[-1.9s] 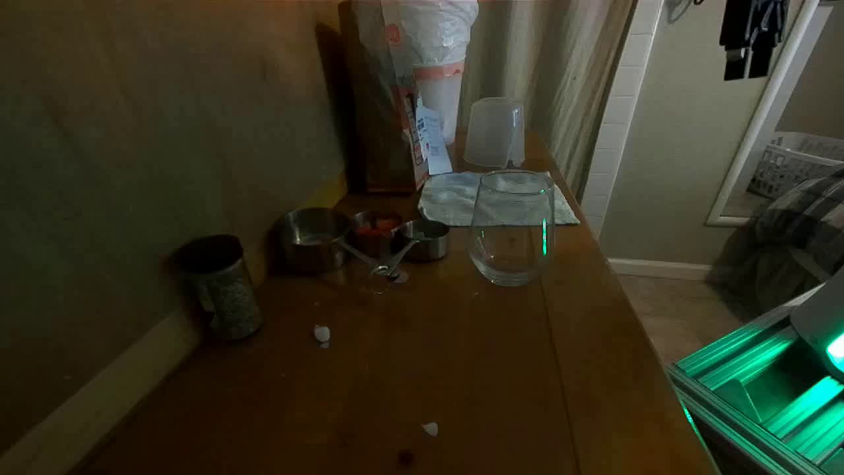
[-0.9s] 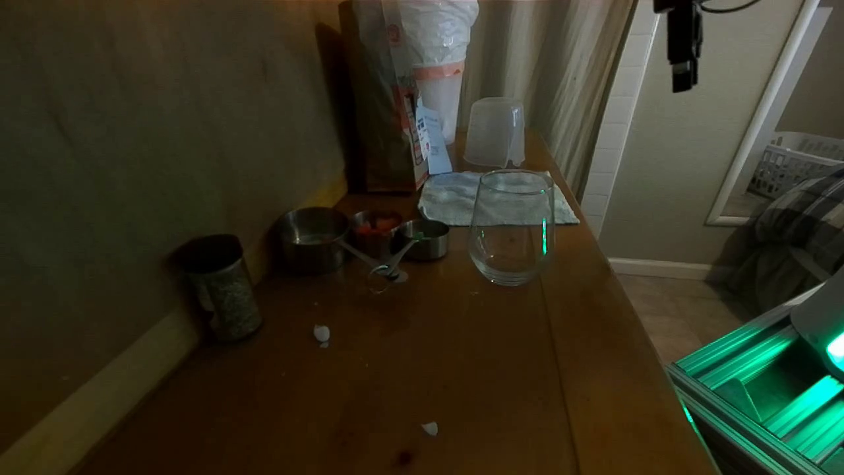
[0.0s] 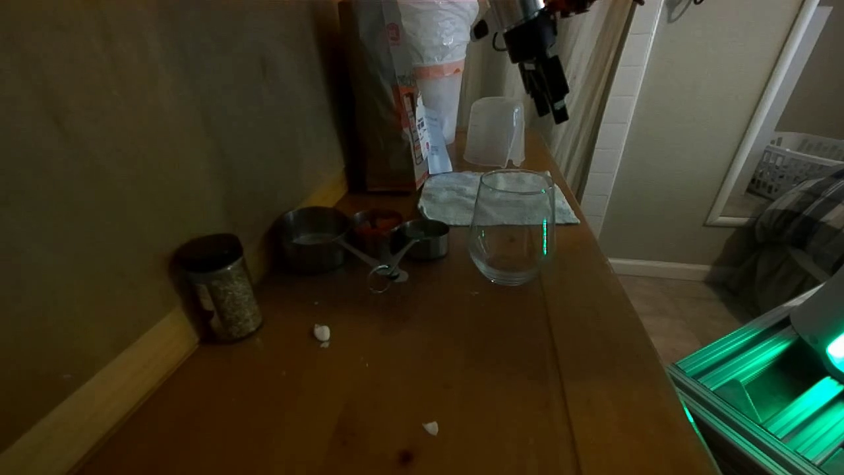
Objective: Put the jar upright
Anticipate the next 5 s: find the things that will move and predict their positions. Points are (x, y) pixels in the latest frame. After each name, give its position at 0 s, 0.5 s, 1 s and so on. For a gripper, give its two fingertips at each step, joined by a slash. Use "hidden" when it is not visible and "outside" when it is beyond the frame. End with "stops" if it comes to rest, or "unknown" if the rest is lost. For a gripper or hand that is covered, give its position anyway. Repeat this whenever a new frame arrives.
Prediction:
translucent plastic measuring jug: (496, 132) (496, 132) (496, 132) (496, 132) (496, 132) (494, 129) (492, 127) (496, 110) (498, 98) (503, 99) (510, 115)
gripper: (546, 114)/(562, 122) (522, 112)/(547, 119) (516, 120)/(540, 128) (519, 129)/(535, 135) (523, 132)/(526, 133) (528, 130)/(530, 132) (535, 124)/(537, 125) (542, 112)/(543, 113) (542, 107)/(542, 107) (554, 108)/(555, 107) (564, 132)/(566, 131)

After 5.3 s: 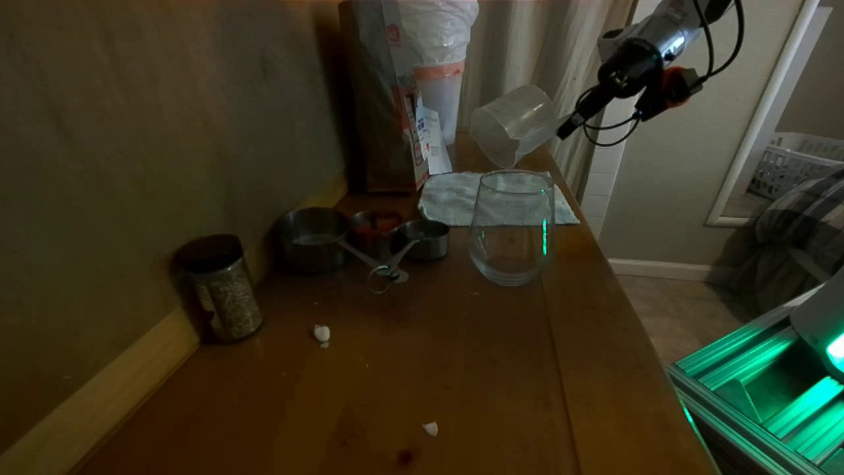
translucent plastic measuring jug: (514, 125) (518, 133) (519, 134) (522, 136) (527, 136) (532, 136) (538, 137) (546, 138) (543, 131) (540, 123) (536, 115)
gripper: (563, 139)/(565, 137) (561, 138)/(570, 130) (561, 129)/(573, 116) (557, 116)/(558, 103) (559, 113)/(556, 103) (548, 107)/(542, 109) (549, 96)/(542, 111) (557, 100)/(551, 122) (551, 104)/(546, 117) (543, 96)/(542, 97) (545, 88)/(544, 89)

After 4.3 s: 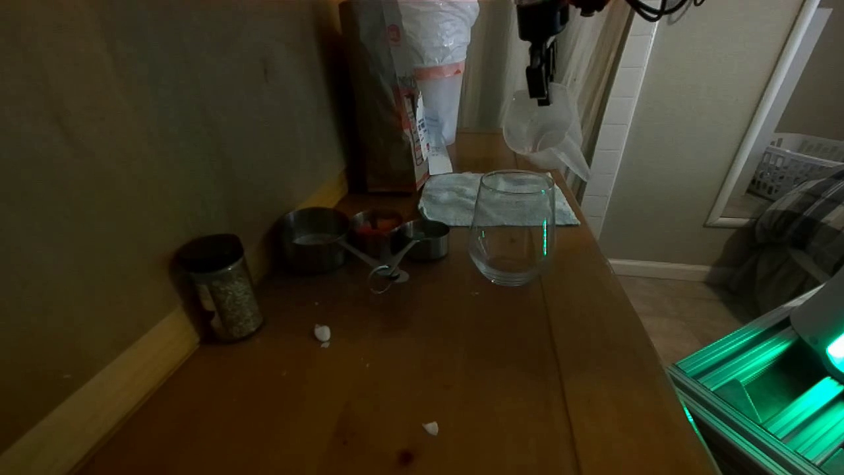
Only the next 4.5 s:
translucent plastic measuring jug: (542, 127) (538, 119) (534, 113) (530, 122) (526, 126) (522, 129) stops
gripper: (546, 101)/(544, 107) (542, 89)/(541, 90) (550, 90)/(549, 90) (548, 104)/(548, 104) (543, 109)/(542, 109) (541, 110)/(538, 109) (544, 102)/(531, 100) (545, 69)/(528, 69) (560, 37)/(545, 32) (569, 17)/(556, 10)

